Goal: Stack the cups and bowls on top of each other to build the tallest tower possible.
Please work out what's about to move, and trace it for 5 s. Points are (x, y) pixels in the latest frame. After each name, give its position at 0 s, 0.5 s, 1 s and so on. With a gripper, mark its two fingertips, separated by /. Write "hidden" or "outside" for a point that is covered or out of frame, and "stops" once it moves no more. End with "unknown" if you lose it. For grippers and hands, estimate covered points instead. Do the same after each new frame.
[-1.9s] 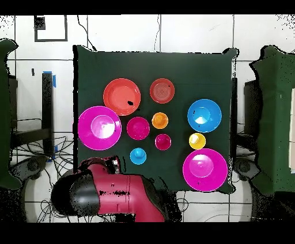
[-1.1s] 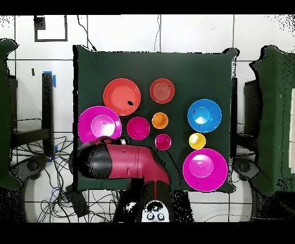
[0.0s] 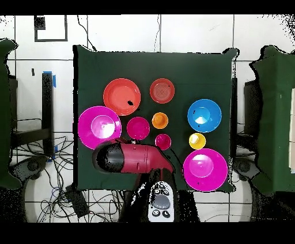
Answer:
gripper: (123, 143)/(132, 142) (124, 136)/(133, 135) (125, 131)/(134, 130) (126, 136)/(135, 134) (128, 140)/(137, 138) (132, 145)/(140, 143) (132, 148)/(141, 146) (132, 149)/(140, 147) (131, 154)/(139, 152) (127, 161)/(136, 159) (126, 161)/(135, 159)

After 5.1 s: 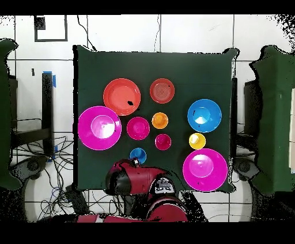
small blue cup: (138, 156) (136, 157) (139, 158) (140, 158) (139, 156) (138, 152) (132, 149) (120, 145) (110, 141) (106, 137) hidden
gripper: (126, 160)/(134, 159) (127, 162)/(132, 161) (132, 161)/(132, 161) (132, 159)/(132, 159) (132, 158)/(132, 158) (131, 153)/(131, 153) (125, 150)/(125, 150) (115, 144)/(115, 144) (101, 140)/(101, 140) (100, 136)/(100, 136) (102, 137)/(102, 137)

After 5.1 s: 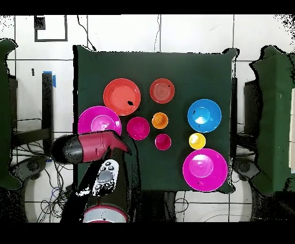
small blue cup: hidden hidden (103, 137) (103, 134) (103, 132) (97, 130) (96, 132) (98, 133) stops
gripper: (102, 138)/(102, 138) (102, 141)/(102, 141) (98, 139)/(98, 139) (98, 135)/(98, 135) (98, 131)/(98, 131) (92, 131)/(92, 131) (92, 132)/(92, 132) (95, 133)/(95, 133) stops

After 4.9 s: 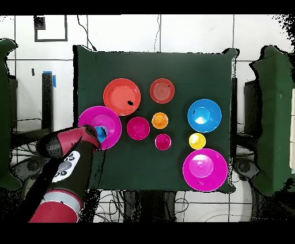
gripper: (94, 134)/(94, 134) (93, 133)/(93, 133) (91, 131)/(93, 131) (88, 132)/(96, 131) (87, 133)/(95, 132) (89, 129)/(97, 128) (99, 123)/(108, 124) (116, 128)/(125, 129) (122, 132)/(130, 132) (122, 129)/(131, 130) (128, 129)/(136, 129)

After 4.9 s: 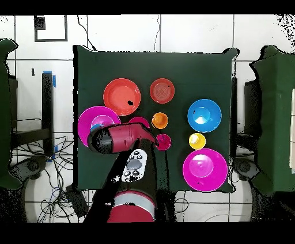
small dark pink bowl: (138, 128) (138, 128) (137, 128) (137, 128) (137, 127) (135, 120) hidden (132, 125) (135, 125) stops
gripper: (125, 129)/(134, 129) (131, 131)/(140, 130) (133, 134)/(142, 133) (133, 128)/(141, 127) (132, 118)/(141, 118) (135, 110)/(143, 109) (141, 108)/(149, 108) (143, 110)/(151, 110) (144, 110)/(153, 110) (147, 112)/(156, 111) (146, 108)/(155, 106)

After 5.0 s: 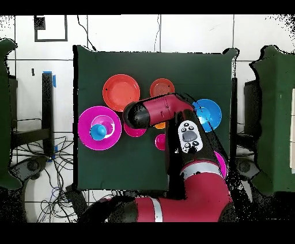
gripper: (146, 108)/(155, 106) (146, 107)/(155, 105) (148, 105)/(156, 103) (147, 108)/(155, 105) (147, 109)/(155, 106) (148, 107)/(155, 104) (145, 103)/(153, 101) (139, 102)/(148, 100) (137, 103)/(145, 100) (146, 102)/(155, 99) (153, 101)/(161, 99)

